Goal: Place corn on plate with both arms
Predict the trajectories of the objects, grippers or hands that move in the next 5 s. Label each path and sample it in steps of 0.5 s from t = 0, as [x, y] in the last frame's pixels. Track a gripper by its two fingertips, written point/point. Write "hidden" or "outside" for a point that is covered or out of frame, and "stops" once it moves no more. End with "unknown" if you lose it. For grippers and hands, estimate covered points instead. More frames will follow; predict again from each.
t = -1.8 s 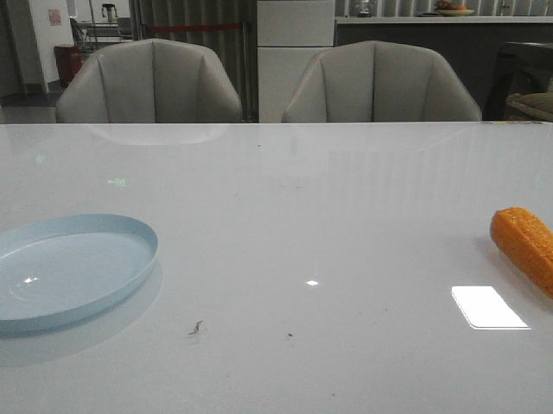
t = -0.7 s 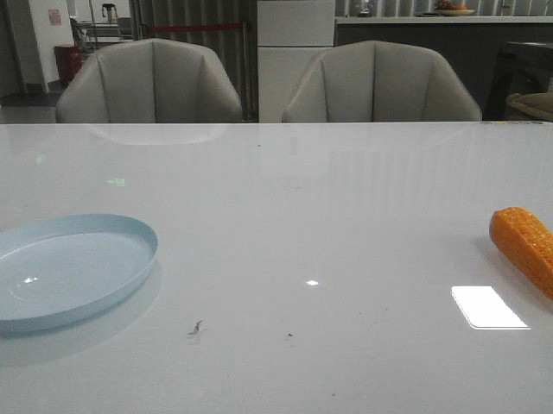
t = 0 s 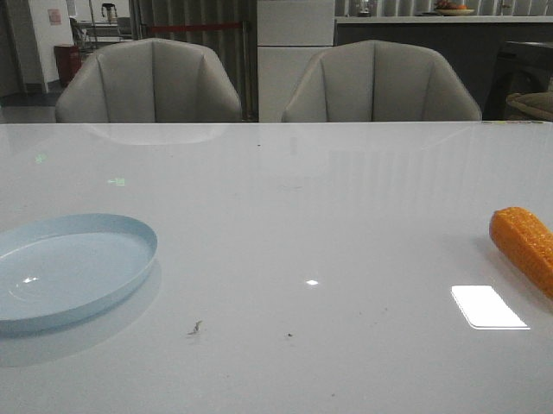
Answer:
light blue plate: [59, 272] [59, 272] [59, 272] [59, 272] [59, 272] [59, 272] [59, 272] [59, 272] [59, 272] [61, 262] [76, 231]
robot's left gripper: outside outside outside outside outside outside outside outside outside outside outside/[3, 217]
robot's right gripper: outside outside outside outside outside outside [549, 178]/outside [531, 134]/outside [529, 123]/outside stops

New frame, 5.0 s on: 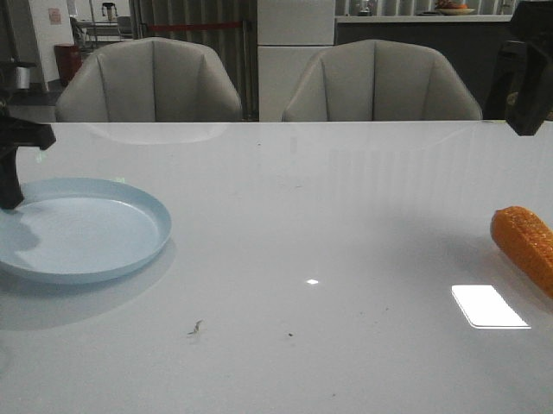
light blue plate: [76, 230] [167, 157] [247, 195] [275, 239] [276, 257] stops
orange corn cob: [534, 253] [534, 253] [534, 253] [534, 253] [534, 253] [534, 253] [534, 253] [534, 253] [534, 253] [533, 253] [525, 225]
robot's left gripper: outside/[4, 217] [91, 146]/[100, 145] [183, 161]/[192, 159] [200, 228]/[209, 226] [188, 228]/[222, 221] [145, 75]/[178, 76] outside outside outside outside outside
robot's right gripper: [530, 125]/outside [530, 125]/outside [530, 125]/outside [530, 124]/outside [530, 124]/outside [530, 125]/outside [535, 149]/outside [529, 202]/outside [512, 237]/outside [515, 266]/outside [505, 247]/outside

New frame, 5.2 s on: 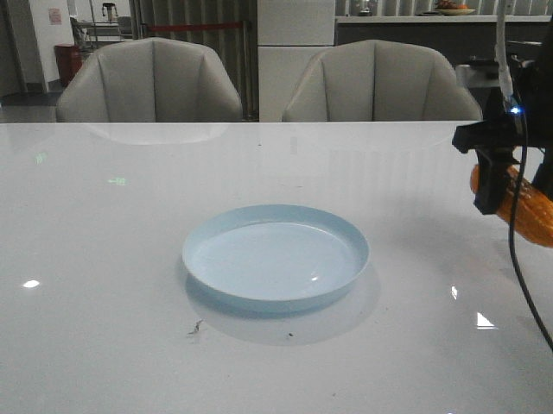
orange corn cob: [521, 206] [408, 142] [320, 175] [300, 225] [295, 242] [288, 246] stops
robot's right gripper: [492, 211]/[537, 209] [376, 149]/[411, 142] [267, 167]/[303, 156] [273, 253]/[308, 237] [269, 251]/[305, 235] [255, 199]/[300, 184] outside outside outside outside outside

